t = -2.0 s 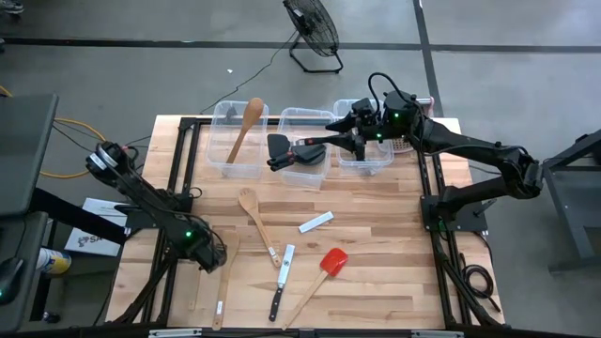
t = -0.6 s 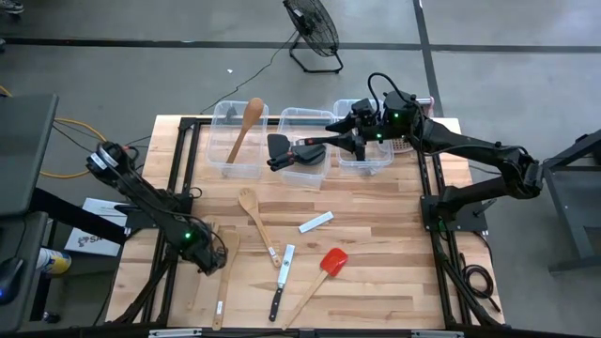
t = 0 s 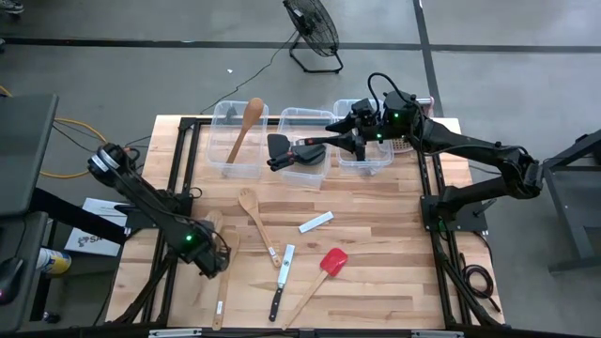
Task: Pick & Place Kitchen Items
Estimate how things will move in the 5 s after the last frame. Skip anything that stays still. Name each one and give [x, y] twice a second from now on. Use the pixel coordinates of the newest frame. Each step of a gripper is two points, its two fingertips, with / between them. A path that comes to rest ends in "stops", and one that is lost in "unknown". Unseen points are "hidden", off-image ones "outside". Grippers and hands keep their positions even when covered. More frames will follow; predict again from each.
wooden slotted fork spoon: [207, 255] [221, 230] [234, 183] [240, 133] [241, 104] [244, 114] [244, 127] [243, 129] stops
robot's left gripper: [204, 254]/[208, 255] [220, 232]/[224, 233] [236, 186]/[240, 188] [240, 131]/[244, 134] [239, 107]/[242, 109] [241, 116]/[244, 118] [240, 131]/[243, 133] [238, 138]/[242, 139] [235, 137]/[243, 141] [233, 132]/[241, 136] [220, 142]/[230, 145]
robot's right gripper: [325, 139]/[325, 129] [325, 139]/[325, 129] [325, 139]/[325, 129] [324, 134]/[326, 125] [324, 128]/[328, 119] stops

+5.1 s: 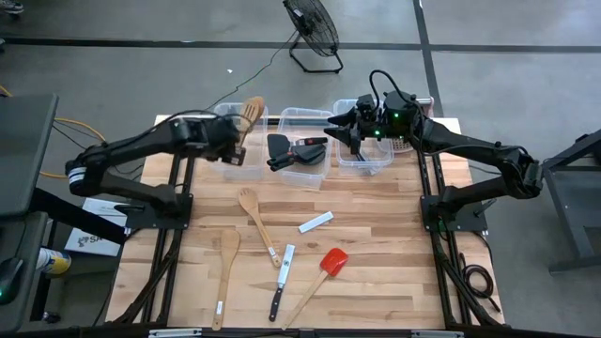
flat wooden spatula: [224, 278] [224, 278] [224, 278] [224, 278] [224, 278] [224, 278] [225, 278] [226, 278] [227, 279] [222, 274] [216, 269]
robot's left gripper: [220, 149]/[230, 152] [218, 187]/[227, 189] [214, 214]/[224, 217] [214, 239]/[227, 243] [219, 262]/[234, 265] [219, 269]/[234, 273] [219, 272]/[233, 275] [220, 273]/[229, 274] [222, 273]/[226, 274] [224, 272]/[228, 273] [236, 258]/[236, 258]

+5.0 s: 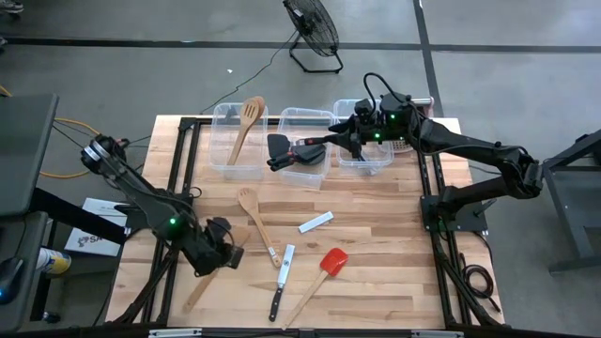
flat wooden spatula: [216, 269] [216, 269] [216, 269] [216, 268] [216, 268] [217, 268] [218, 269] [227, 252] [241, 223] [244, 150] [247, 115]
robot's left gripper: [236, 258]/[236, 258] [224, 254]/[224, 254] [217, 255]/[228, 262] [215, 258]/[227, 266] [213, 257]/[224, 265] [213, 261]/[221, 267] [215, 263]/[219, 266] [223, 269]/[227, 272] [241, 221]/[245, 224] [244, 143]/[248, 146] [238, 103]/[243, 105]

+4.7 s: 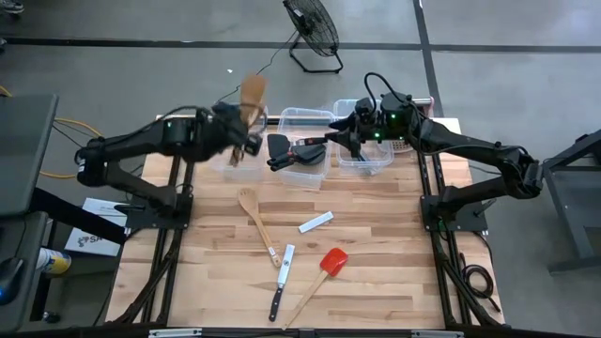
robot's left gripper: [242, 119]/[247, 121] [240, 103]/[245, 106] [244, 116]/[248, 119] [239, 127]/[244, 128] [237, 131]/[241, 133] [237, 133]/[241, 135] [235, 134]/[242, 137] [232, 131]/[241, 134] [226, 125]/[238, 129] [229, 134]/[242, 134] [239, 160]/[252, 160]

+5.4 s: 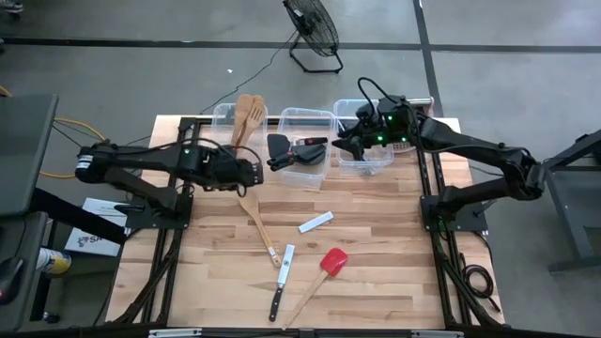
wooden slotted spoon: [259, 225] [259, 225] [259, 225] [259, 225] [259, 225] [259, 225] [259, 225] [260, 226] [260, 228] [261, 229] [271, 232]
robot's left gripper: [242, 179]/[255, 177] [248, 195]/[261, 196] [253, 216]/[266, 216] [254, 226]/[266, 223] [254, 226]/[266, 222] [254, 226]/[266, 223] [254, 229]/[264, 225] [254, 229]/[259, 228] [255, 229]/[259, 228] [258, 228]/[261, 227] [267, 229]/[271, 229]
robot's right gripper: [332, 142]/[337, 136] [354, 145]/[361, 139] [373, 151]/[380, 145] [380, 152]/[387, 145] stops

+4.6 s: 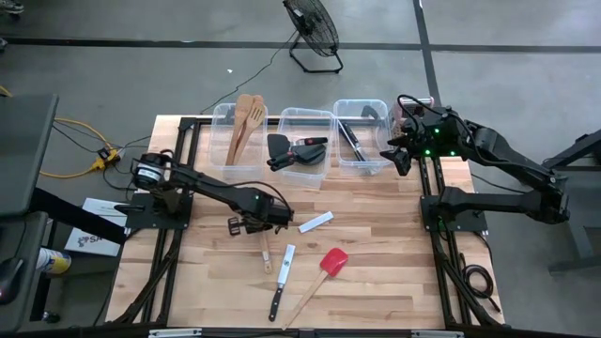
wooden slotted spoon: [261, 229] [273, 233] [292, 231] [312, 198] [298, 146] [269, 118] [256, 113] [247, 122] [240, 128] [234, 130] [233, 130]
robot's left gripper: [258, 228]/[262, 227] [269, 230]/[273, 230] [294, 235]/[297, 236] [315, 206]/[317, 208] [297, 152]/[300, 154] [264, 120]/[268, 122] [248, 111]/[252, 113] [244, 123]/[247, 124] [240, 134]/[244, 135] [238, 139]/[241, 140] [235, 139]/[243, 142]
robot's right gripper: [380, 153]/[387, 144] [380, 153]/[387, 144] [380, 153]/[387, 144] [382, 148]/[390, 139] [381, 149]/[390, 140] [382, 147]/[390, 138] [382, 144]/[391, 136] stops

